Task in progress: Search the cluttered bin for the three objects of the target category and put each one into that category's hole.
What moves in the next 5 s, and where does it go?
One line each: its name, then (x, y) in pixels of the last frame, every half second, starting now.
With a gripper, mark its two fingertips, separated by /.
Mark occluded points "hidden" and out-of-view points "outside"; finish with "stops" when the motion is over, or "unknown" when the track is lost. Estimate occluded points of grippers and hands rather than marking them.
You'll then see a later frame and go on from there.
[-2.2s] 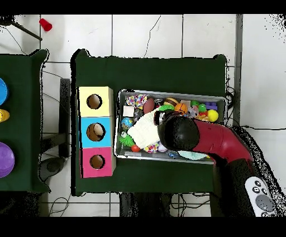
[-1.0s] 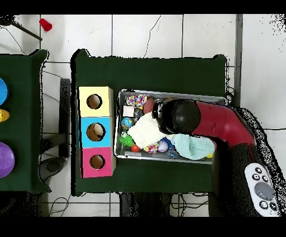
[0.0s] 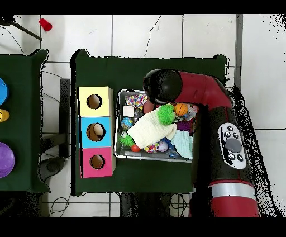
gripper: (153, 83)/(163, 83) (149, 86)/(159, 85) (146, 87)/(155, 87) (136, 88)/(145, 87) (132, 91)/(140, 91) (137, 97)/(146, 98) (136, 100)/(144, 101) (140, 100)/(140, 100) (141, 97)/(141, 97) (140, 90)/(140, 90) (138, 82)/(138, 82)

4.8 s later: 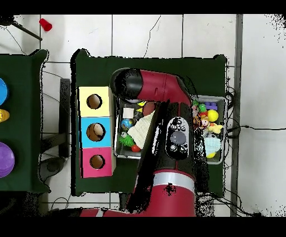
gripper: (140, 85)/(140, 85) (133, 80)/(133, 80) (114, 79)/(114, 79) (101, 80)/(101, 80) (97, 88)/(97, 88) (97, 98)/(97, 98) (99, 102)/(99, 102) (99, 98)/(99, 98) (99, 96)/(99, 96) (102, 99)/(102, 99) (103, 97)/(103, 97)

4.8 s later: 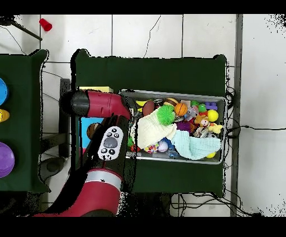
gripper: (103, 97)/(103, 97) (103, 97)/(103, 97) (99, 98)/(104, 100) (99, 98)/(104, 100) (100, 99)/(101, 100) (100, 99)/(101, 100) (101, 97)/(101, 97) (100, 95)/(100, 95) (107, 92)/(107, 92) (113, 91)/(113, 91) (134, 86)/(134, 86)

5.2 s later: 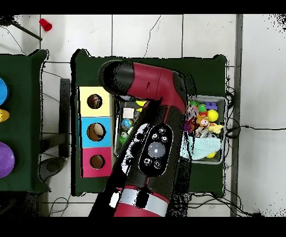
gripper: (144, 87)/(144, 87) (154, 89)/(154, 89) (162, 96)/(162, 96) (172, 103)/(172, 103) (185, 107)/(185, 107) (177, 113)/(177, 113) (160, 112)/(160, 112) (148, 110)/(149, 111) (138, 109)/(146, 114) (143, 115)/(150, 120) (153, 123)/(153, 123)

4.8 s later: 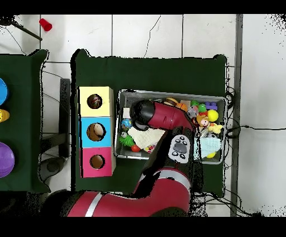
cream cloth: (151, 128) (152, 129) (156, 129) (159, 126) (161, 123) (162, 123) (165, 124) (174, 126) (182, 130) (184, 136) (184, 136)
gripper: (150, 120)/(154, 122) (152, 125)/(152, 125) (154, 125)/(154, 125) (172, 117)/(172, 117) (185, 110)/(185, 110) (187, 111)/(187, 111) (194, 115)/(194, 115) (206, 123)/(206, 123) (217, 130)/(217, 130) (218, 131)/(218, 131) (199, 127)/(199, 127)

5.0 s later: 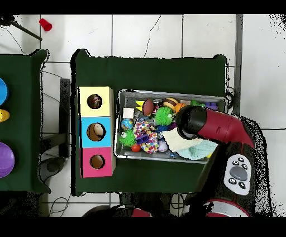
cream cloth: (184, 136) (182, 134) (181, 133) (182, 130) (184, 129) stops
gripper: (199, 127)/(199, 127) (186, 124)/(188, 125) (180, 121)/(187, 126) (167, 116)/(174, 121) (149, 111)/(156, 117) (149, 112)/(155, 119) (148, 122)/(154, 128) (147, 133)/(152, 139) (150, 135)/(155, 141) (149, 129)/(153, 133) (152, 131)/(152, 131)

